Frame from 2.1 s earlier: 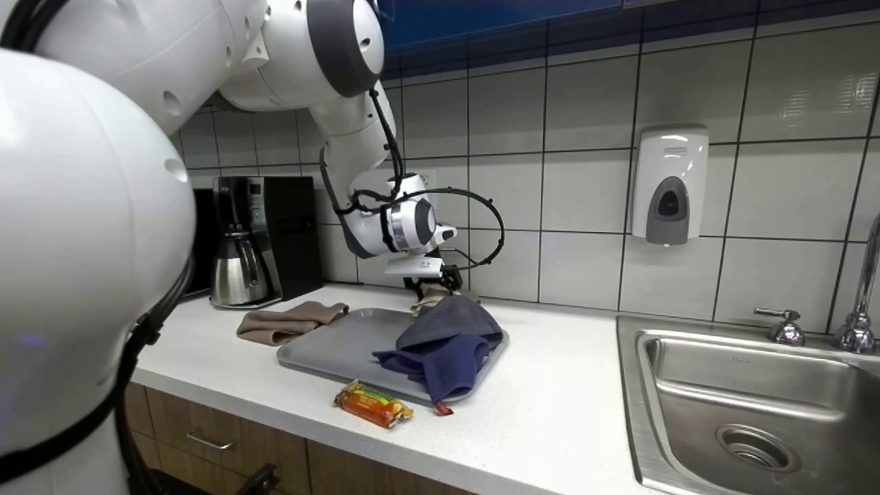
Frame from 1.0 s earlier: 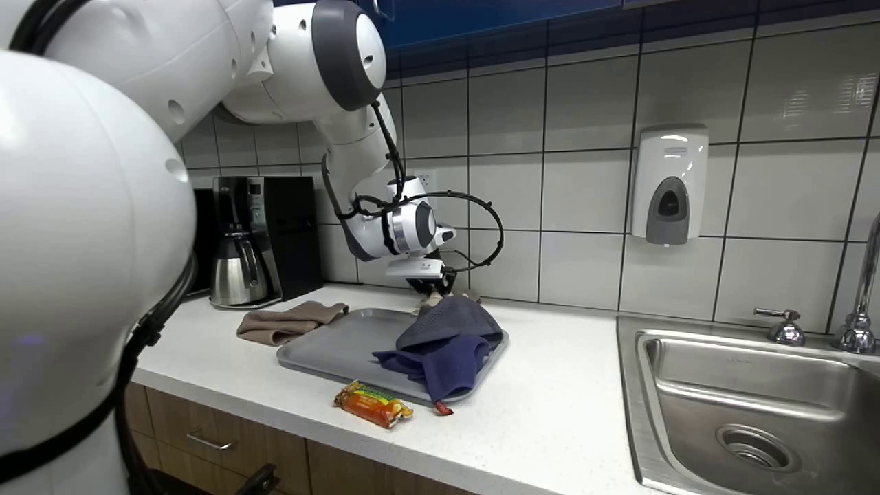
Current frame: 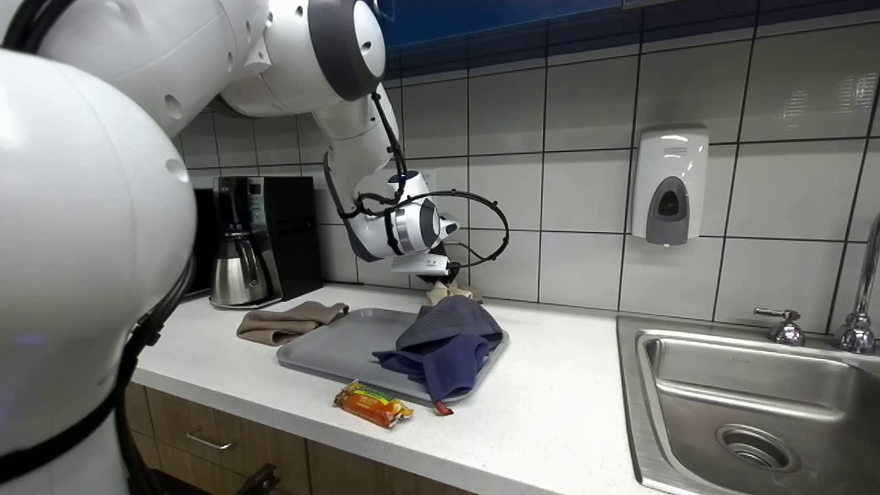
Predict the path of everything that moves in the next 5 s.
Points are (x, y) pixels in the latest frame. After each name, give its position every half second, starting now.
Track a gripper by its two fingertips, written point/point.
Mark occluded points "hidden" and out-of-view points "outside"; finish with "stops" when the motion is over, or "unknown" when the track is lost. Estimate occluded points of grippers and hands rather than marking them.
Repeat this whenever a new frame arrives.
beige cloth: (445, 301) (440, 297) (429, 292) (415, 286) (402, 278) (392, 288) (385, 301) (387, 309) (388, 318) stops
gripper: (446, 291)/(442, 291) (441, 285)/(437, 286) (428, 280)/(425, 280) (416, 274)/(412, 274) (402, 266)/(398, 266) (386, 274)/(382, 274) (391, 290)/(387, 290) (397, 313)/(393, 313) (403, 317)/(385, 317) (411, 301)/(374, 302) (403, 287)/(366, 288)

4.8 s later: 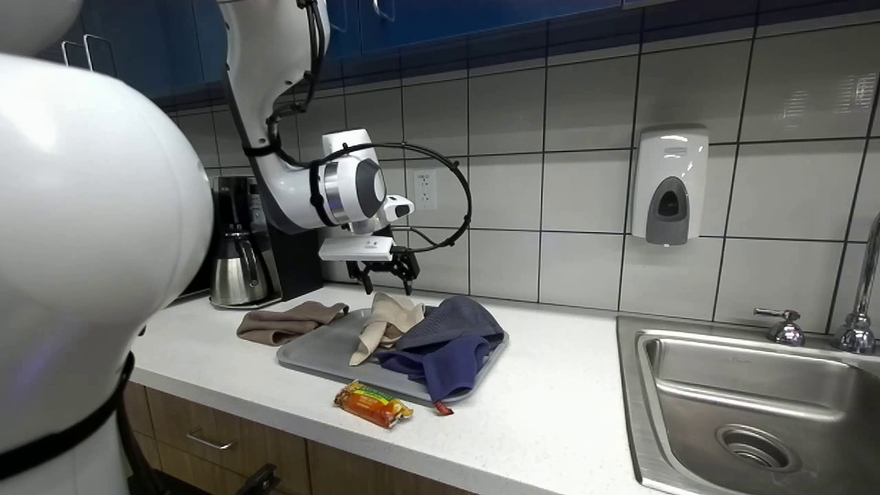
gripper: (408, 292)/(371, 292) (392, 283)/(356, 284) (374, 281)/(336, 283) (359, 278)/(322, 280) (342, 280)/(304, 282) (341, 281)/(303, 284) (341, 281)/(303, 283) (337, 282)/(300, 285) (321, 280)/(283, 287) (315, 288)/(277, 298) (311, 298)/(275, 309)

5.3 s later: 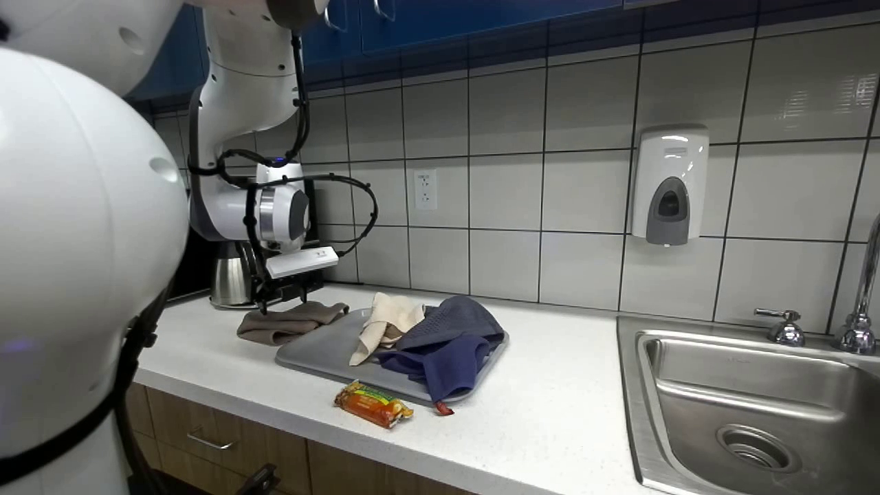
brown cloth: (289, 323) (289, 323) (289, 323) (289, 323) (289, 323) (287, 323) (289, 320) (293, 317) (300, 310) (306, 299) (311, 289)
gripper: (302, 300)/(266, 312) (298, 306)/(263, 319) (300, 311)/(266, 325) (300, 316)/(266, 330) (300, 317)/(267, 331) (295, 321)/(268, 333) (286, 324)/(278, 327) (291, 322)/(288, 324) (298, 308)/(295, 310) (304, 291)/(300, 293) (313, 274)/(309, 275)

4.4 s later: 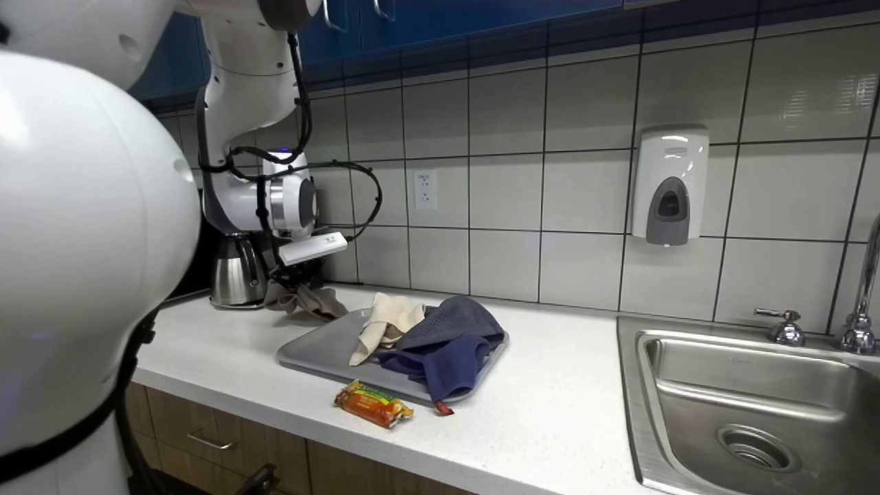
brown cloth: (305, 301) (310, 291) (316, 282) (322, 279) (330, 280) (339, 283) (348, 293) (350, 305) (348, 315) (346, 324) (345, 326)
gripper: (302, 295)/(299, 296) (312, 276)/(308, 278) (314, 268)/(311, 269) (321, 265)/(317, 267) (329, 265)/(325, 266) (334, 268)/(330, 269) (348, 277)/(344, 278) (352, 298)/(348, 299) (356, 315)/(352, 316) (351, 327)/(347, 328) (356, 329)/(342, 332)

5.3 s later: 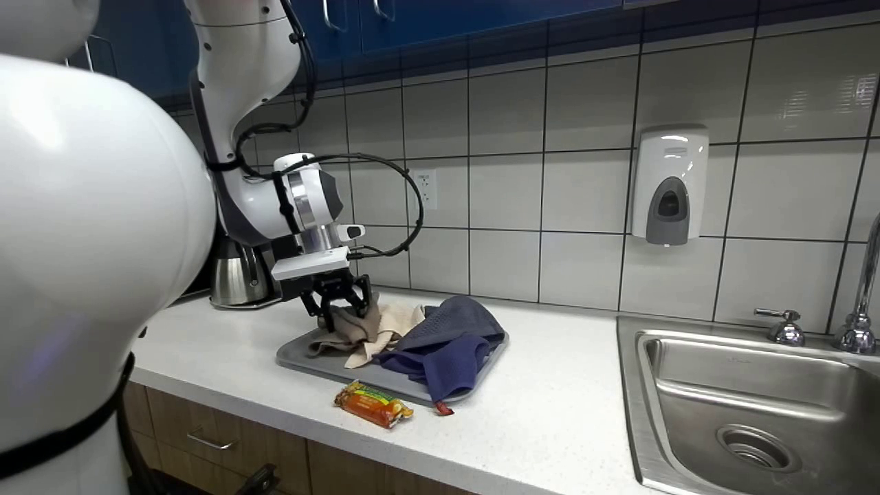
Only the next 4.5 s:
gripper: (362, 324)/(333, 330) (366, 308)/(327, 317) (364, 286)/(325, 294) (364, 282)/(326, 290) (366, 278)/(328, 285) (364, 275)/(327, 281) (364, 279)/(327, 283) (363, 289)/(325, 292) (371, 294)/(329, 294) (381, 298)/(337, 297)

